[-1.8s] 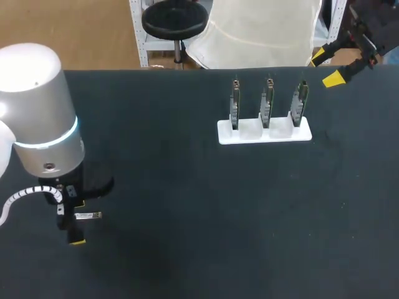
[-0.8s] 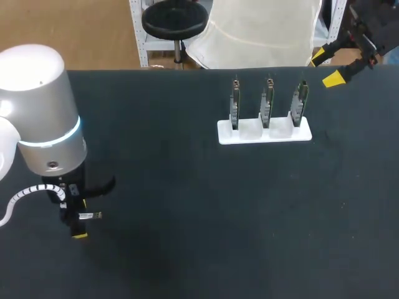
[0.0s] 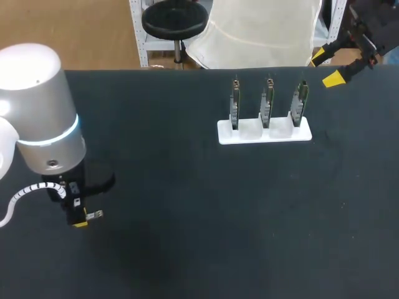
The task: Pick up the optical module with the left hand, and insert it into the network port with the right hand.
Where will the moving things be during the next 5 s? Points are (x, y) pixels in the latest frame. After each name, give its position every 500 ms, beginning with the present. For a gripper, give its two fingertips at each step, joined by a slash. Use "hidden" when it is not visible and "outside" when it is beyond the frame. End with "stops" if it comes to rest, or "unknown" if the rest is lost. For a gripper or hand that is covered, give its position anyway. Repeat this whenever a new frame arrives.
small silver optical module: (90, 216) (108, 155) (126, 93) (166, 44) (225, 35) (269, 35) (293, 42) (302, 48) (306, 52) (308, 54) (310, 56)
robot's left gripper: (82, 218)/(83, 223) (95, 178)/(96, 182) (114, 98)/(116, 103) (159, 44)/(162, 49) (223, 34)/(225, 39) (266, 41)/(267, 45) (291, 49)/(292, 53) (301, 51)/(302, 55) (305, 58)/(306, 62) (309, 60)/(310, 63) (311, 63)/(312, 67)

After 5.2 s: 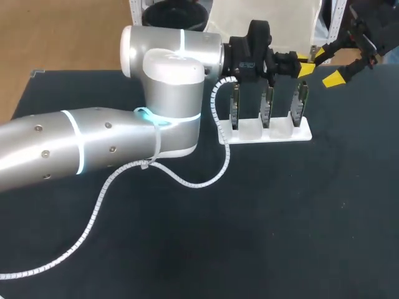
robot's right gripper: (324, 83)/(313, 64) (324, 83)/(313, 64) (324, 83)/(313, 64) (324, 83)/(313, 64) (324, 83)/(313, 64) (325, 74)/(316, 54) (329, 60)/(317, 38) (320, 63)/(308, 41) (317, 64)/(304, 43) (310, 55)/(307, 50) (308, 54)/(307, 51)

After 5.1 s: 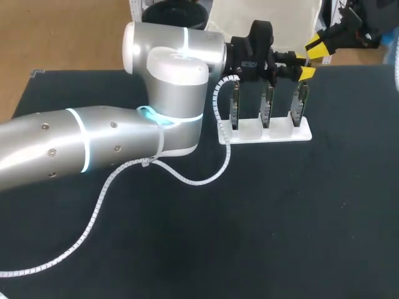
small silver optical module: (308, 57) (308, 57) (308, 58) (308, 59) (308, 59) (307, 60) (308, 62) (308, 64) (307, 68) (305, 72) (305, 72)
robot's left gripper: (309, 64)/(312, 70) (304, 57)/(315, 78) (296, 58)/(308, 79) (292, 67)/(304, 87) (289, 75)/(301, 94) (288, 77)/(300, 95) stops
robot's right gripper: (308, 54)/(306, 51) (309, 52)/(308, 49) (308, 51)/(307, 47) (307, 51)/(305, 48) (307, 51)/(305, 48) (307, 51)/(305, 48) (306, 51)/(305, 48) (307, 53)/(305, 50) (306, 61)/(304, 58) (305, 67)/(303, 63) (304, 64)/(303, 60)

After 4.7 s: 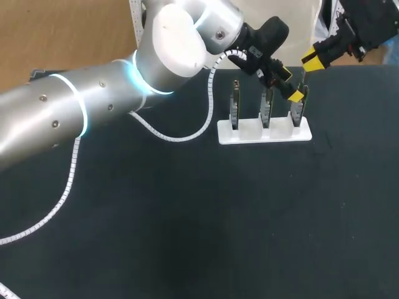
robot's right gripper: (304, 67)/(303, 63) (305, 64)/(303, 60) (304, 66)/(303, 62) (305, 65)/(303, 61) (305, 67)/(304, 63) (304, 70)/(303, 66) (307, 72)/(302, 58) (318, 67)/(309, 44) (309, 56)/(307, 50) (304, 57)/(304, 57) (304, 63)/(304, 63)

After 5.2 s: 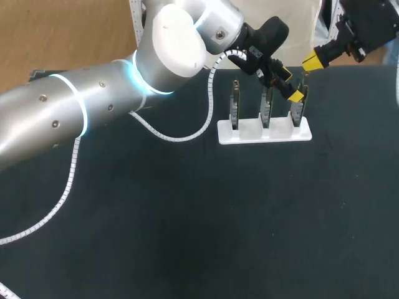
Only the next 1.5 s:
small silver optical module: (304, 81) (303, 85) (302, 88) (301, 92)
robot's right gripper: (304, 66)/(304, 66) (303, 72)/(303, 72) (302, 75)/(302, 75) (302, 76)/(302, 75)

